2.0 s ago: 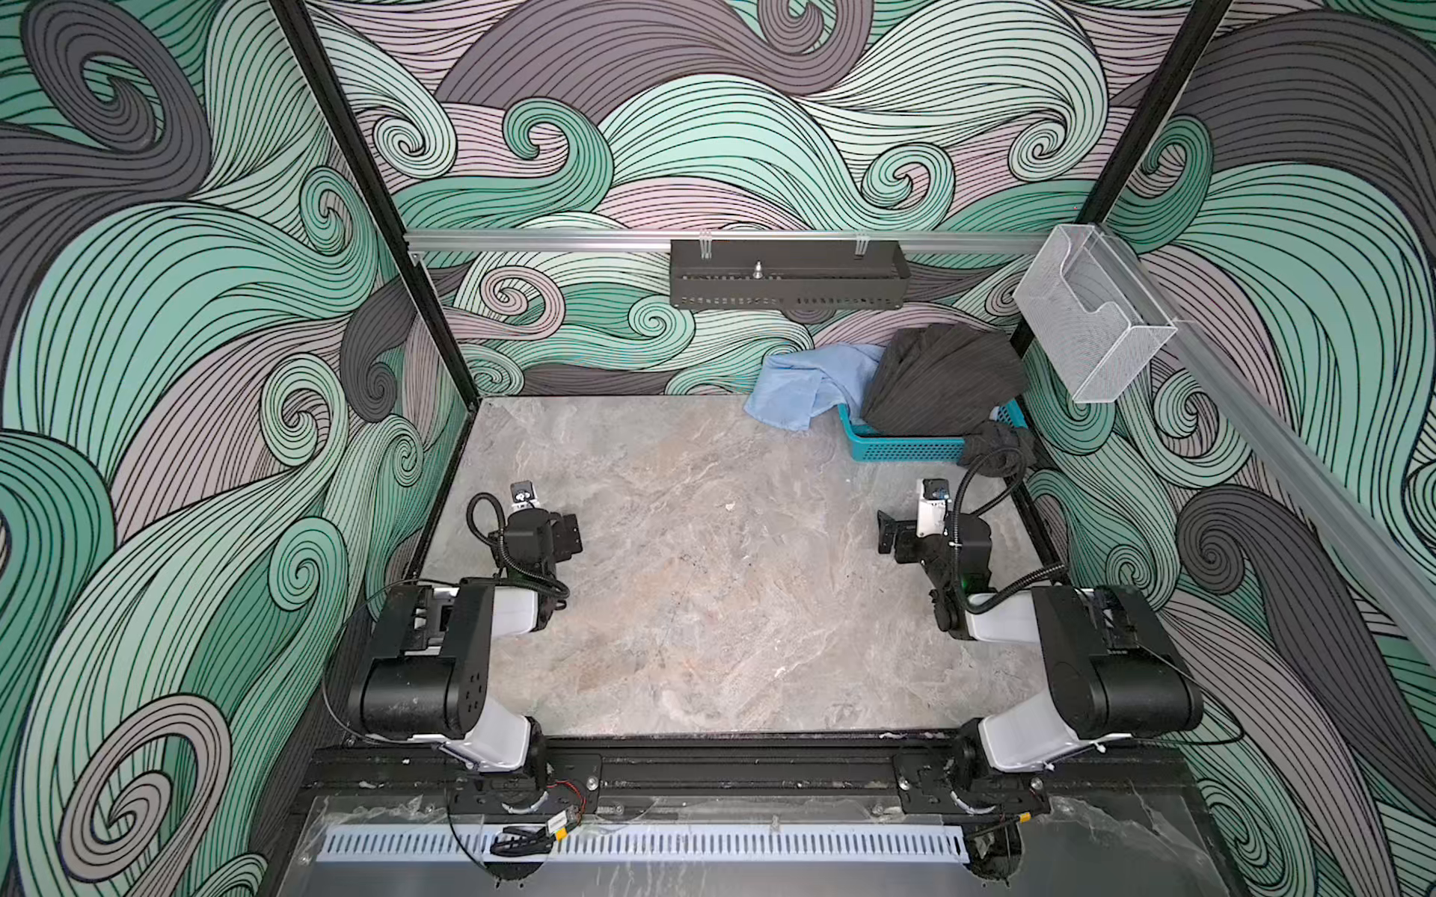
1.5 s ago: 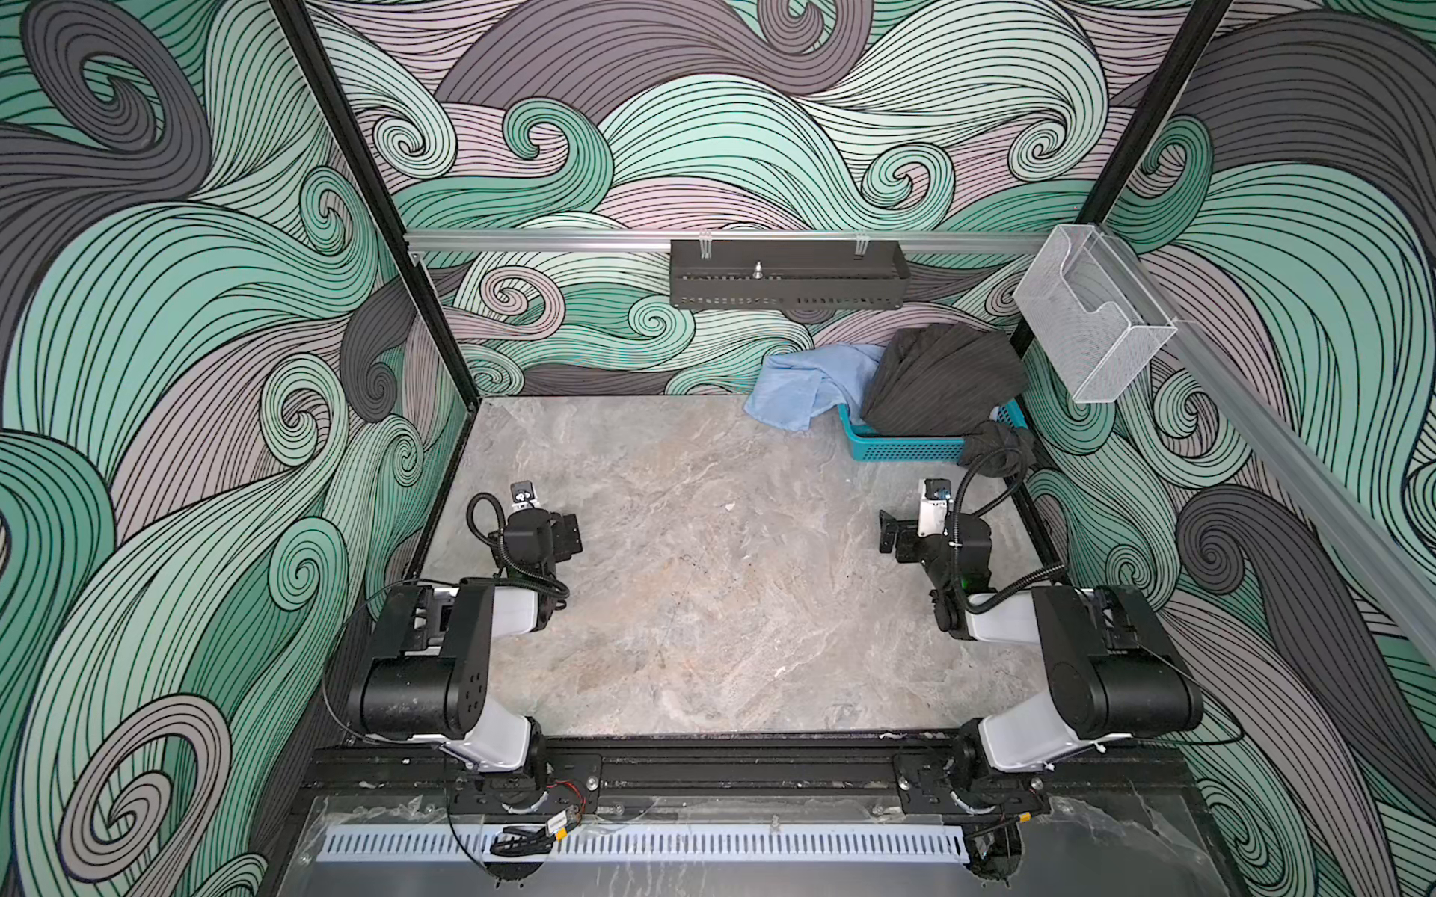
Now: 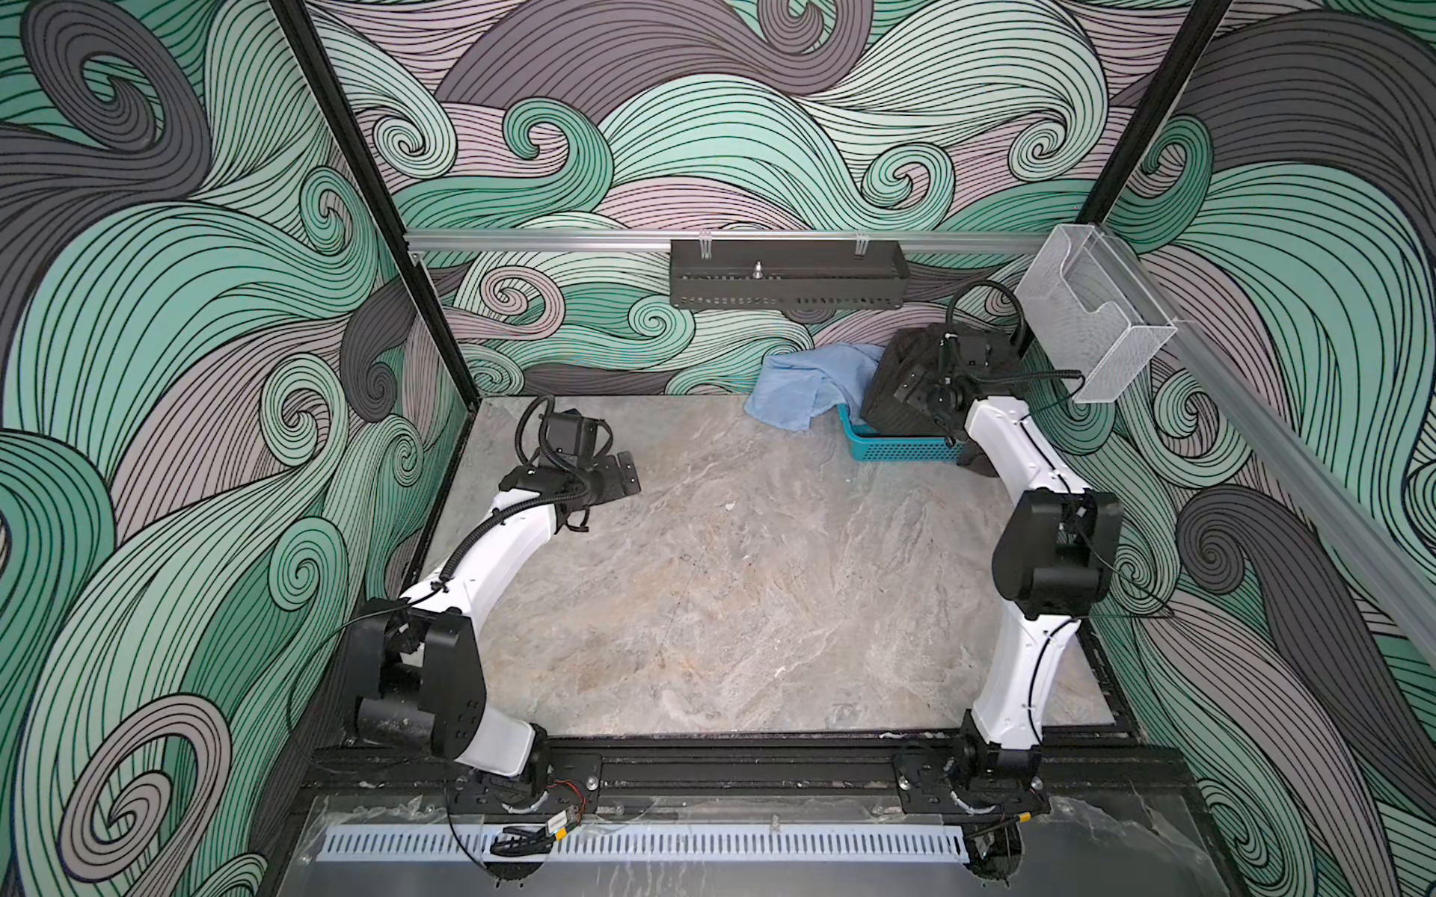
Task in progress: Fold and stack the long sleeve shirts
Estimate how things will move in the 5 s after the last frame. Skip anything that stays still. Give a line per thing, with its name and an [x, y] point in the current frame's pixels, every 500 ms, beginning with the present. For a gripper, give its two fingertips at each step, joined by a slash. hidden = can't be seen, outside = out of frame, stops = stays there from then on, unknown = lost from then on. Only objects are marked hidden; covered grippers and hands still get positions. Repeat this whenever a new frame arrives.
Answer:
dark pinstriped long sleeve shirt: [947, 388] [947, 388] [947, 383] [942, 381] [878, 371] [797, 399] [750, 478] [696, 538] [714, 550] [732, 556] [747, 561]
left gripper: [631, 466]/[635, 491] [646, 462]/[651, 487] [644, 466]/[648, 491] [628, 462]/[635, 489] [610, 474]/[617, 507] [592, 487]/[599, 527] [573, 486]/[583, 532] [540, 488]/[557, 540] [543, 493]/[561, 544] [560, 492]/[576, 537] [575, 491]/[590, 531]
right gripper: [902, 383]/[915, 408] [891, 383]/[909, 408] [902, 386]/[911, 397] [960, 334]/[965, 343] [904, 296]/[907, 306] [823, 303]/[826, 314] [744, 407]/[747, 418] [683, 486]/[689, 495] [712, 497]/[719, 504] [786, 472]/[793, 483] [843, 452]/[850, 465]

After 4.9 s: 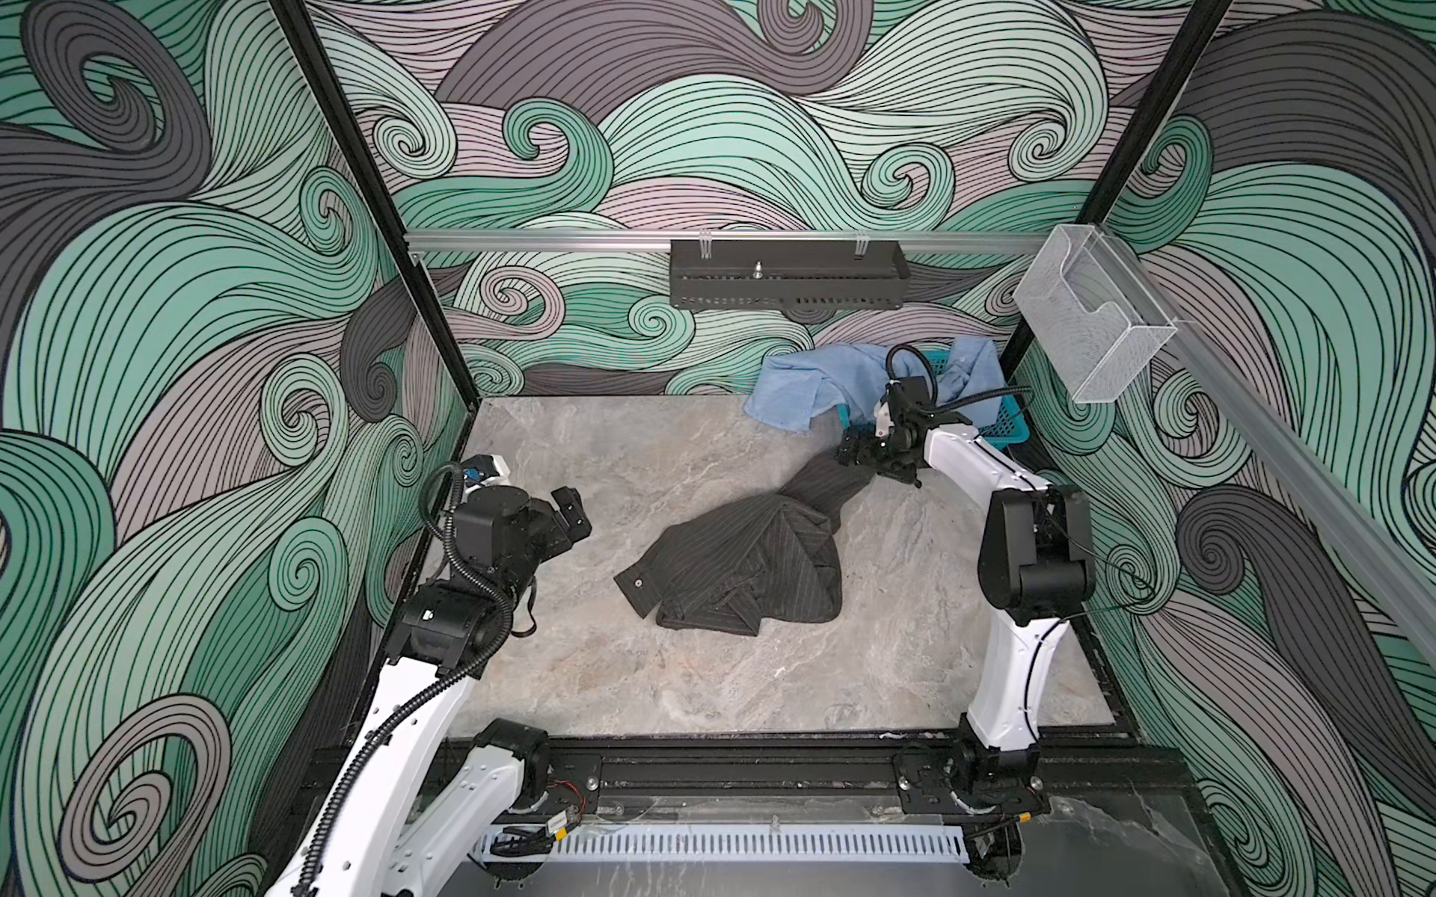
dark pinstriped long sleeve shirt: [747, 561] [745, 561] [743, 561] [743, 556] [743, 554] [744, 550] [706, 550] [680, 552] [684, 509] [702, 415] [714, 505]
left gripper: [574, 491]/[590, 531] [576, 491]/[591, 531] [577, 491]/[592, 531] [621, 535]/[627, 569] [668, 572]/[667, 595] [670, 555]/[669, 567] [589, 492]/[590, 502] [534, 473]/[534, 484] [538, 404]/[538, 415] [543, 366]/[543, 377] [549, 503]/[549, 514]
right gripper: [850, 451]/[857, 464] [799, 461]/[806, 473] [747, 471]/[754, 482] [795, 528]/[798, 549] [813, 573]/[814, 594] [822, 564]/[824, 577] [861, 523]/[863, 534] [882, 516]/[886, 527] [882, 440]/[884, 451] [897, 422]/[900, 433] [886, 547]/[889, 559]

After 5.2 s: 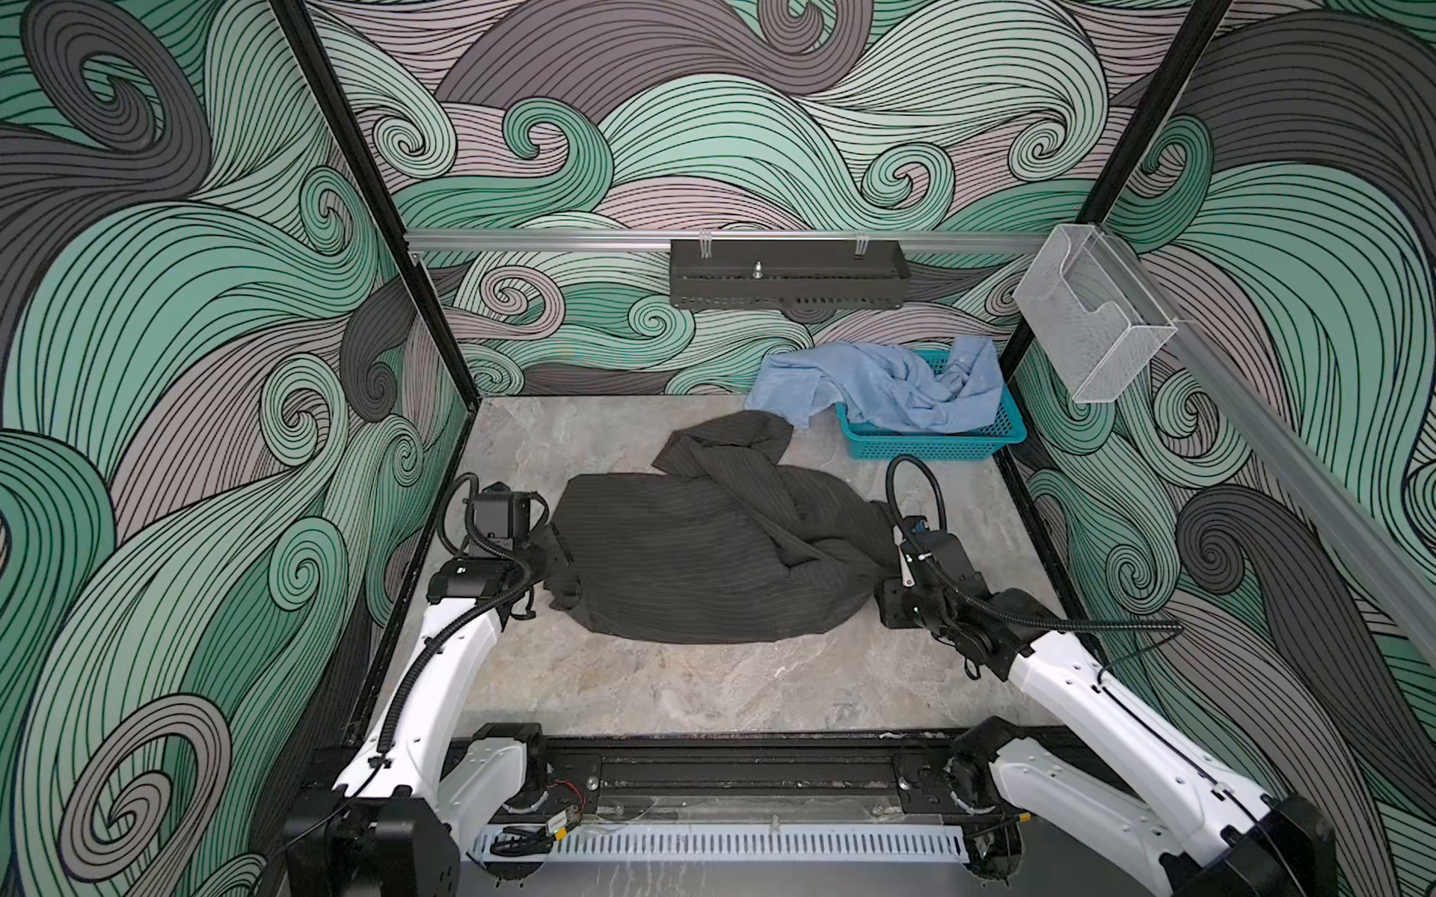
dark pinstriped long sleeve shirt: [718, 540] [720, 540] [720, 540] [723, 542] [732, 551] [733, 570] [731, 579] [731, 579] [730, 572] [721, 546] [716, 549]
left gripper: [552, 558]/[552, 570] [572, 549]/[568, 574] [584, 536]/[578, 562] [580, 533]/[576, 558] [577, 544]/[572, 570] [579, 566]/[573, 593] [582, 571]/[573, 598] [587, 579]/[566, 605] [586, 572]/[570, 588] [585, 517]/[569, 533] [559, 558]/[554, 572]
right gripper: [882, 597]/[884, 610] [824, 528]/[828, 557] [723, 472]/[732, 493] [724, 472]/[732, 482] [774, 543]/[781, 554] [757, 702]/[767, 713] [715, 695]/[728, 716] [827, 588]/[831, 614] [845, 576]/[850, 592] [826, 534]/[832, 547] [839, 545]/[844, 558]

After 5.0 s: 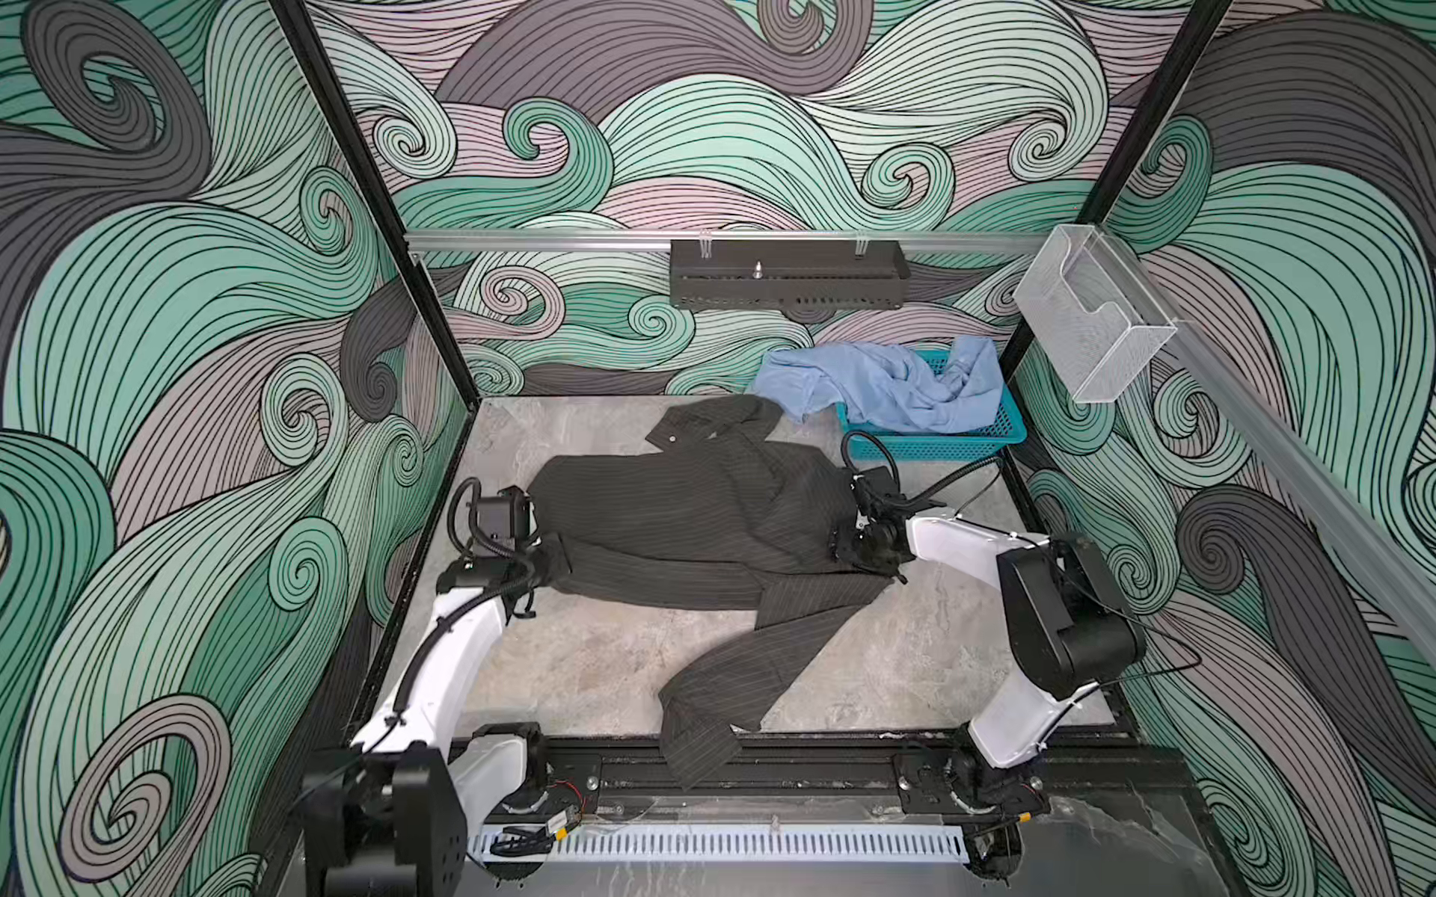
dark pinstriped long sleeve shirt: [716, 549] [714, 554] [714, 555] [715, 564] [716, 576] [716, 588] [716, 588] [716, 579] [716, 581] [716, 581] [716, 594]
left gripper: [559, 558]/[554, 572] [559, 555]/[551, 581] [551, 548]/[547, 575] [551, 542]/[547, 570] [560, 545]/[549, 575] [570, 554]/[547, 583] [581, 558]/[547, 588] [568, 545]/[538, 572] [577, 498]/[541, 529] [586, 475]/[550, 502] [581, 502]/[543, 527]
right gripper: [839, 545]/[844, 558] [796, 571]/[803, 595] [757, 637]/[767, 655] [771, 711]/[783, 723] [789, 718]/[803, 735] [792, 686]/[810, 711] [817, 576]/[823, 599] [855, 581]/[866, 597] [839, 520]/[846, 545] [808, 500]/[821, 514] [844, 563]/[857, 576]

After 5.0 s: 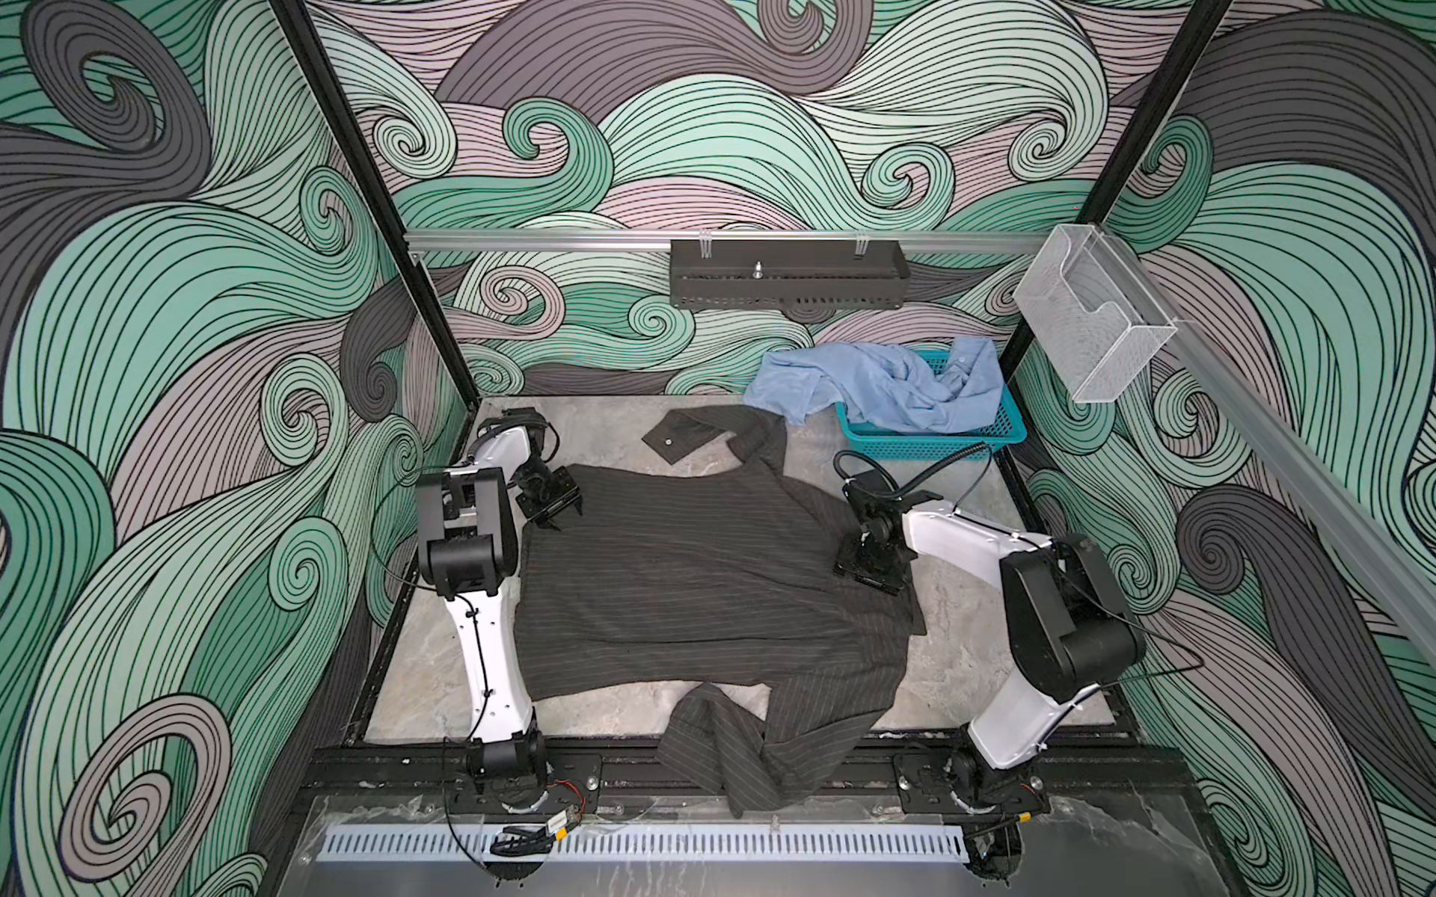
dark pinstriped long sleeve shirt: [716, 594] [716, 594] [716, 594] [716, 593] [715, 597] [714, 623] stops
left gripper: [581, 502]/[543, 527] [586, 495]/[548, 520] [595, 473]/[556, 498] [600, 467]/[561, 489] [600, 464]/[562, 484] [583, 473]/[547, 493] [588, 487]/[550, 507] [591, 486]/[550, 509] [591, 484]/[552, 506] [587, 480]/[549, 503] [582, 476]/[547, 500]
right gripper: [844, 563]/[857, 576] [821, 474]/[831, 497] [785, 415]/[794, 435] [779, 430]/[788, 443] [764, 474]/[773, 481] [714, 635]/[722, 644] [740, 523]/[745, 552] [713, 479]/[720, 502] [714, 481]/[723, 492] [694, 522]/[703, 532] [674, 563]/[683, 572]

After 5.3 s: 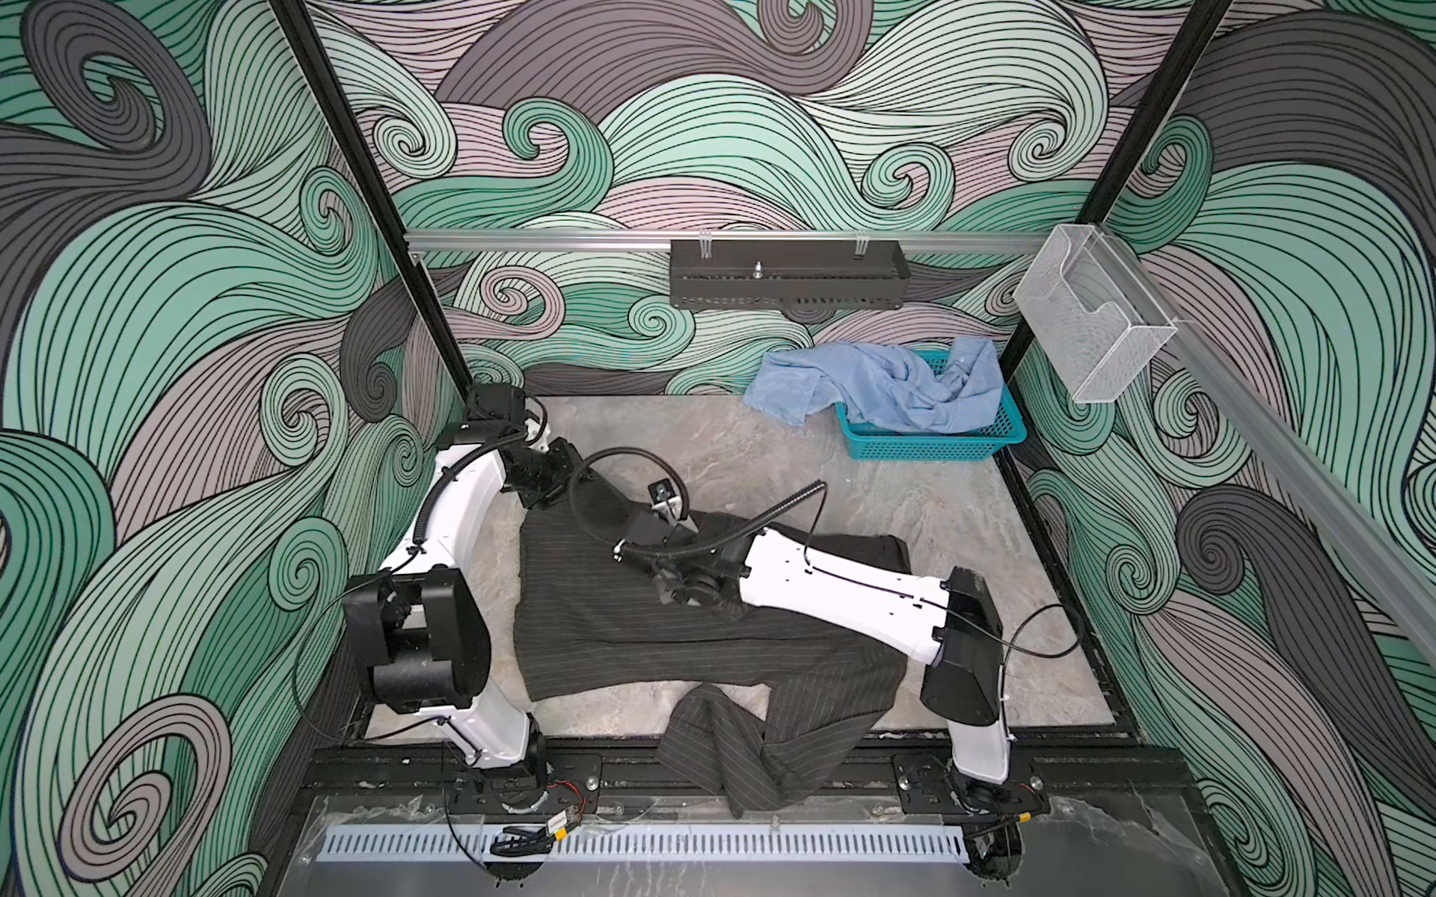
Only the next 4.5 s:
dark pinstriped long sleeve shirt: [711, 626] [711, 626] [711, 626] [711, 622] [717, 600] [719, 592] [720, 590] stops
left gripper: [579, 473]/[545, 498] [575, 474]/[541, 500] [572, 475]/[536, 502] [576, 479]/[538, 506] [586, 480]/[547, 507] [590, 481]/[552, 509] [593, 483]/[554, 512] [599, 498]/[557, 525] [596, 531]/[555, 551] [596, 517]/[558, 533]
right gripper: [662, 588]/[671, 597] [683, 579]/[693, 595] [705, 570]/[716, 594] [722, 509]/[730, 524] [705, 429]/[712, 440] [715, 402]/[722, 414] [740, 398]/[748, 415] [801, 449]/[807, 473] [852, 514]/[862, 533] [858, 514]/[869, 530]

